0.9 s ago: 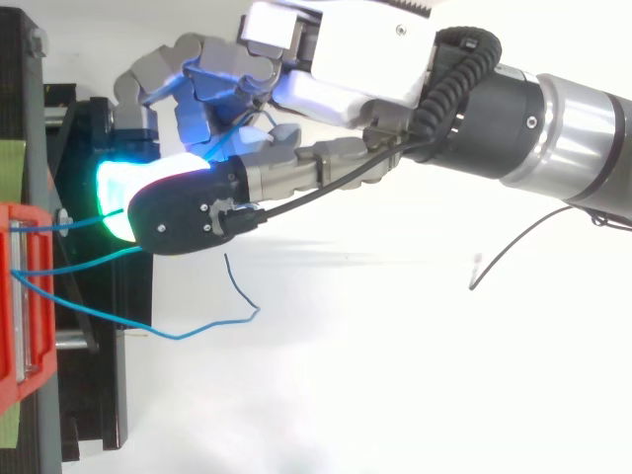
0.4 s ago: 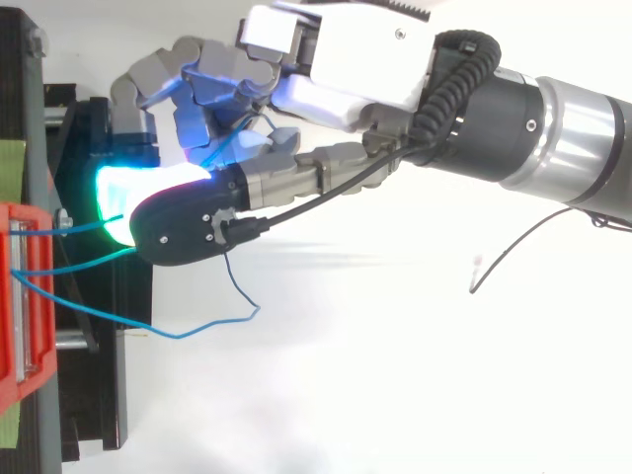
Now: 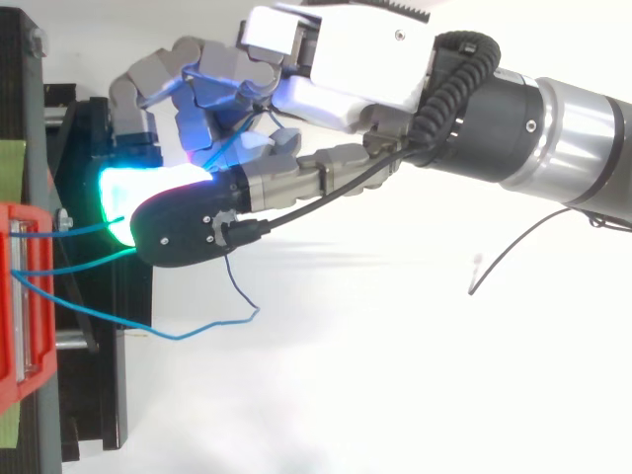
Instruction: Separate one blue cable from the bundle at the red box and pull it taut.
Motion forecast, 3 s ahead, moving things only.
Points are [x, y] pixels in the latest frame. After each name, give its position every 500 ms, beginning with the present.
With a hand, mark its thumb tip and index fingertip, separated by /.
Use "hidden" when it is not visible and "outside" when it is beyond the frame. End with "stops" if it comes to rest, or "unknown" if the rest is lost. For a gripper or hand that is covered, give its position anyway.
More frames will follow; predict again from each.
blue cable: [141, 209] [154, 237] [187, 251] [219, 265] [224, 259] [228, 253] [233, 247]
blue cable: [130, 252] [132, 276] [136, 282] [140, 288] stops
blue cable: [156, 331] [152, 348] [152, 355] [152, 362] [153, 360] [153, 357] [154, 355]
robot hand: [139, 227]/[127, 237] [154, 253]/[148, 264] [234, 260]/[221, 266] [313, 267]/[294, 269] [324, 261]/[306, 263] [334, 255]/[317, 257] [345, 249]/[329, 252]

